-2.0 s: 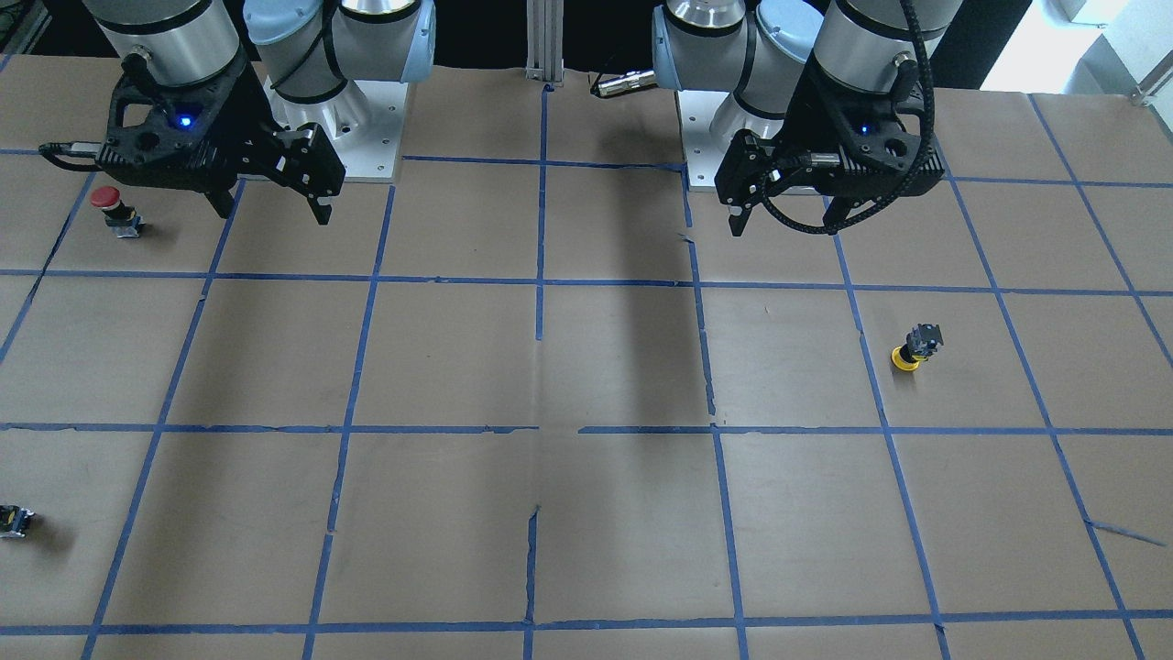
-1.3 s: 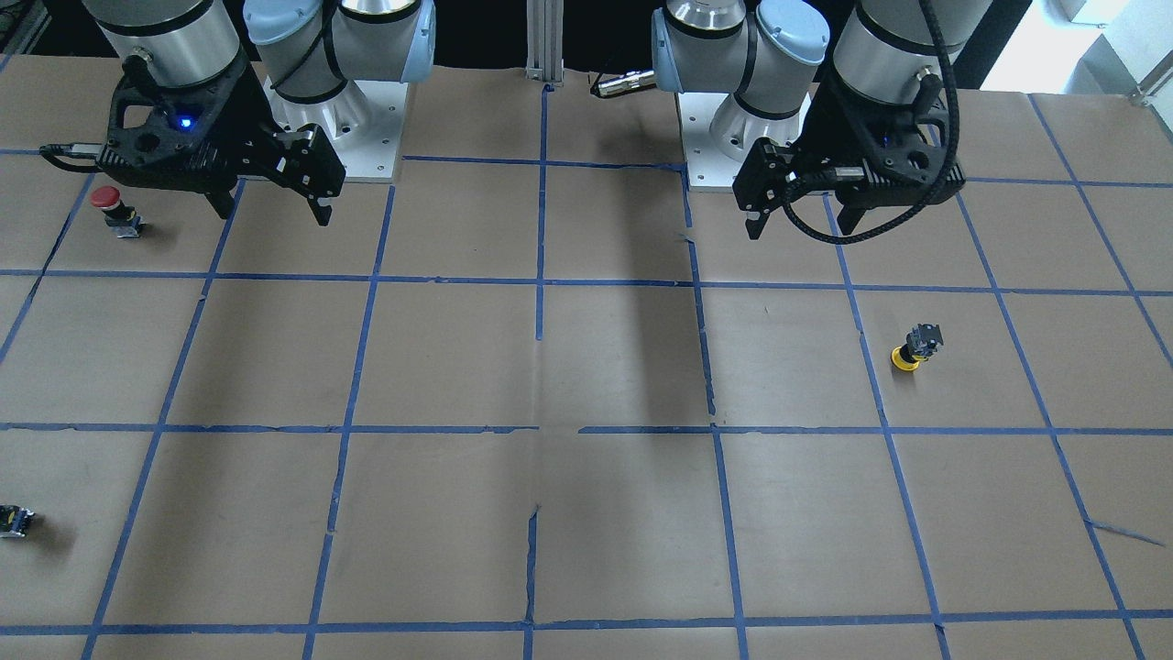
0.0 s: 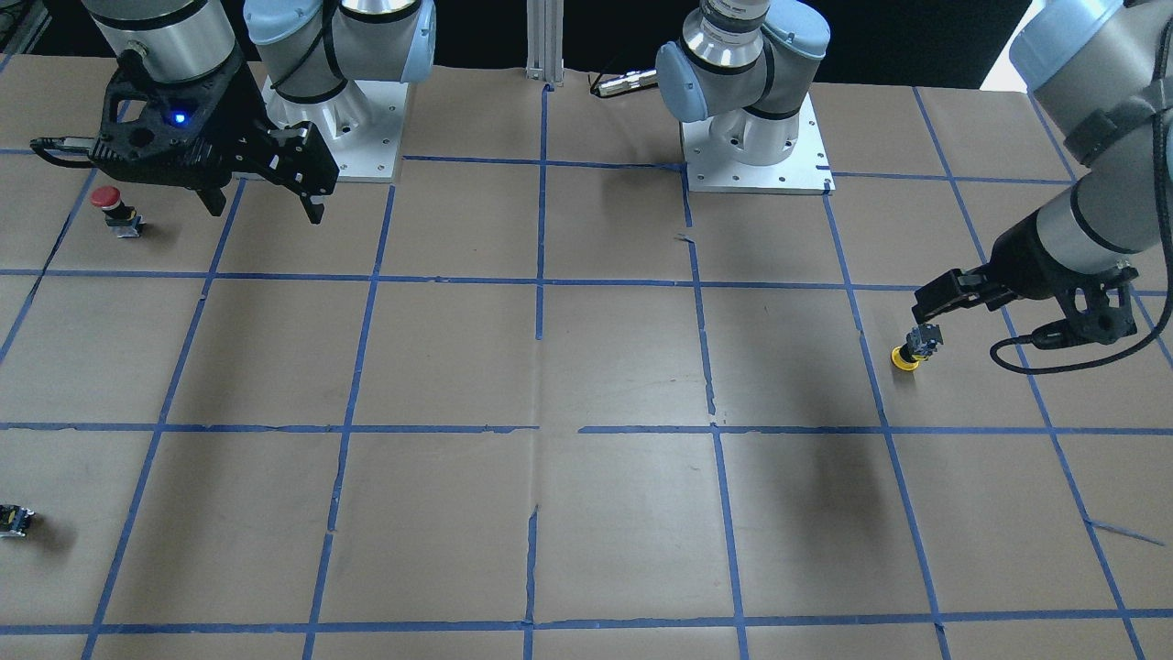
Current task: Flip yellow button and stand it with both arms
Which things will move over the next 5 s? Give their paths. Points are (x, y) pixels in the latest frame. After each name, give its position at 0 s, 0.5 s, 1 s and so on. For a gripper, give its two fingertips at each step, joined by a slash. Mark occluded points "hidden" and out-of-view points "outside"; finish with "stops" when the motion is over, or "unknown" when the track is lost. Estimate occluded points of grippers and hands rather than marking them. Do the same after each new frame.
yellow push button: (916, 346) (916, 346) (916, 346) (916, 346) (916, 346) (830, 331) (719, 310) (616, 279) (538, 215) (500, 177) (470, 144)
robot's left gripper: (997, 311)/(935, 321) (968, 328)/(910, 329) (949, 342)/(891, 334) (946, 345)/(893, 337) (936, 343)/(915, 340) (913, 340)/(891, 334) (774, 337)/(755, 328) (634, 277)/(618, 261) (535, 191)/(524, 167) (494, 149)/(486, 122) (480, 133)/(473, 104)
robot's right gripper: (309, 217)/(220, 210) (306, 217)/(217, 208) (307, 211)/(218, 202) (303, 211)/(218, 194) (314, 216)/(244, 184) (348, 216)/(305, 173) (379, 195)/(355, 144) (403, 189)/(388, 138) (376, 210)/(380, 151) (388, 212)/(398, 148) (397, 163)/(407, 102)

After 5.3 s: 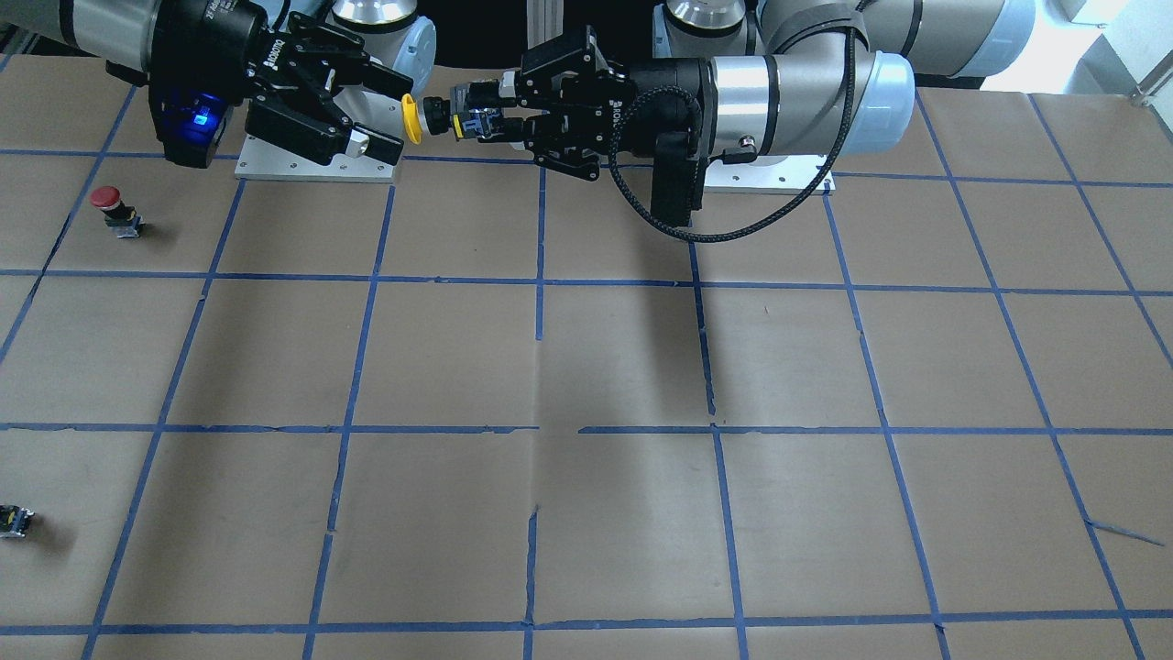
yellow push button: (449, 121) (449, 120) (449, 119) (447, 116) (445, 113) (444, 110) (443, 108) (428, 116) (374, 157) (320, 198) (223, 246)
robot's left gripper: (476, 130)/(468, 100) (474, 127)/(466, 97) (474, 125)/(466, 96) (474, 125)/(466, 96) (473, 122)/(465, 93) (472, 121)/(464, 92) (473, 122)/(465, 94) (481, 133)/(466, 84) (513, 153)/(479, 86) (611, 215)/(544, 176) (740, 207)/(658, 201)
robot's right gripper: (399, 149)/(409, 91) (397, 162)/(412, 104) (402, 168)/(416, 112) (414, 159)/(425, 101) (421, 150)/(430, 99) (435, 131)/(439, 109) (435, 132)/(438, 109) (432, 134)/(437, 111) (412, 161)/(416, 139) (335, 218)/(334, 201) (229, 252)/(210, 242)

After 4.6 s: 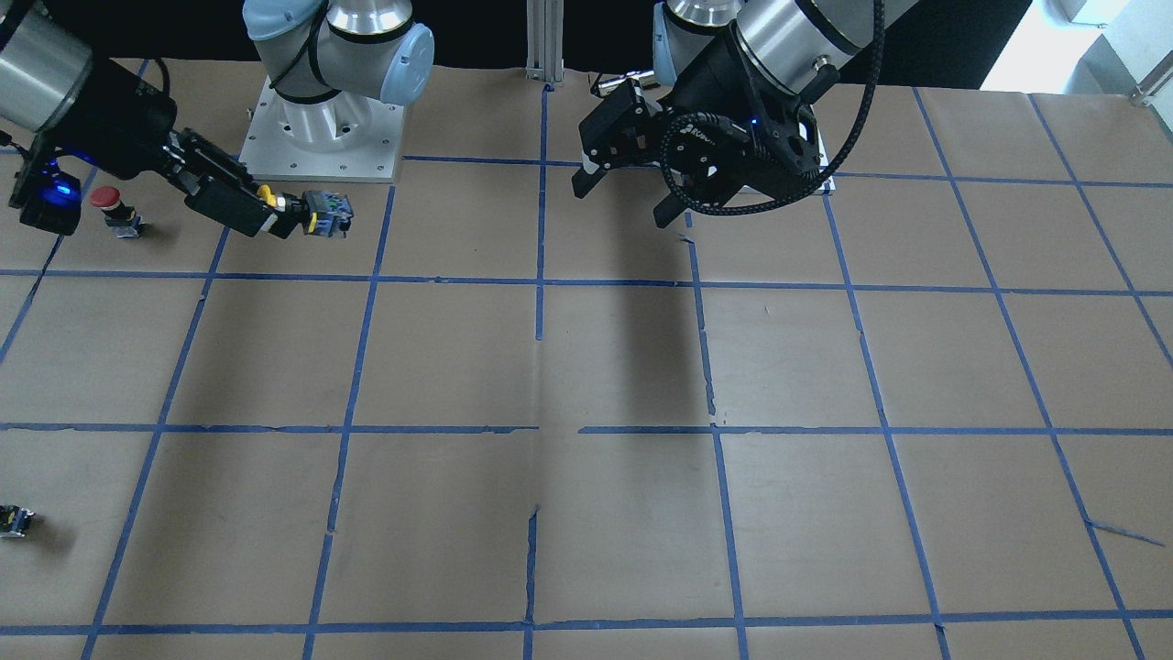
yellow push button: (304, 209) (191, 261) (105, 301) (79, 315) (52, 329) (42, 339) (49, 344) (57, 346) (64, 348) stops
robot's left gripper: (646, 221)/(573, 191) (766, 204)/(682, 204) (806, 215)/(718, 213) (836, 222)/(748, 222) (852, 226)/(765, 230) stops
robot's right gripper: (307, 227)/(301, 212) (195, 268)/(172, 260) (81, 333)/(48, 328) (28, 348)/outside (48, 345)/(16, 347) (55, 349)/(25, 351) (56, 366)/(26, 368) (52, 356)/(25, 357) (72, 354)/(46, 355) (77, 353)/(42, 354) (80, 346)/(23, 348)

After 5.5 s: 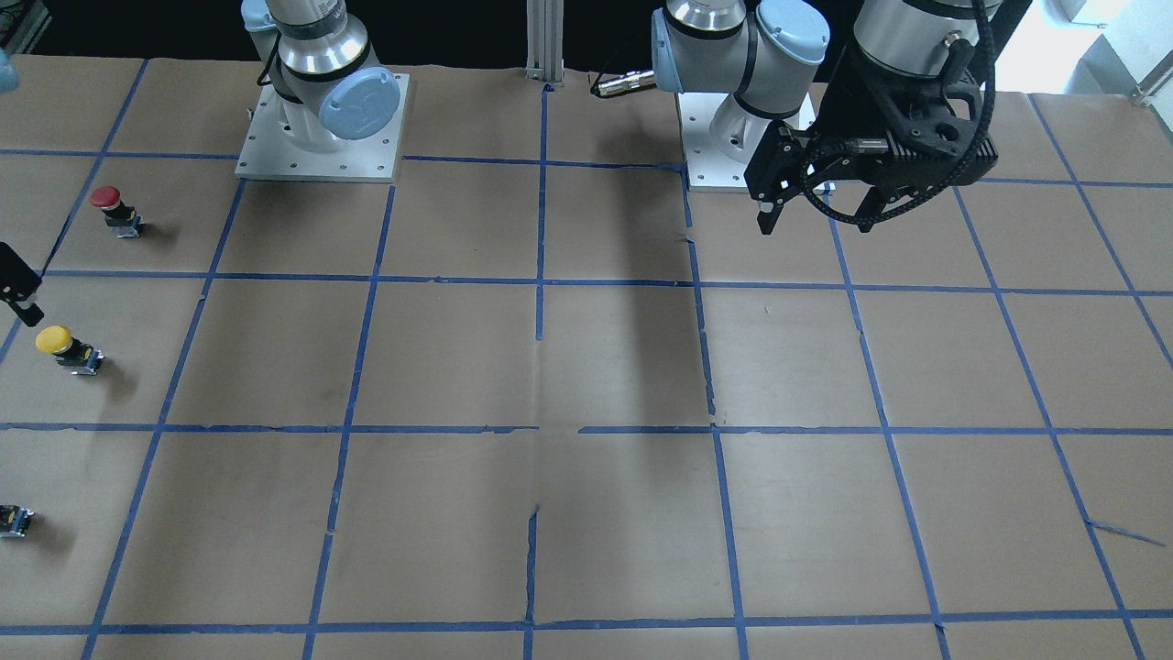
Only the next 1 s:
robot's right gripper: (35, 322)/outside (28, 291)/outside (207, 242)/(118, 228)

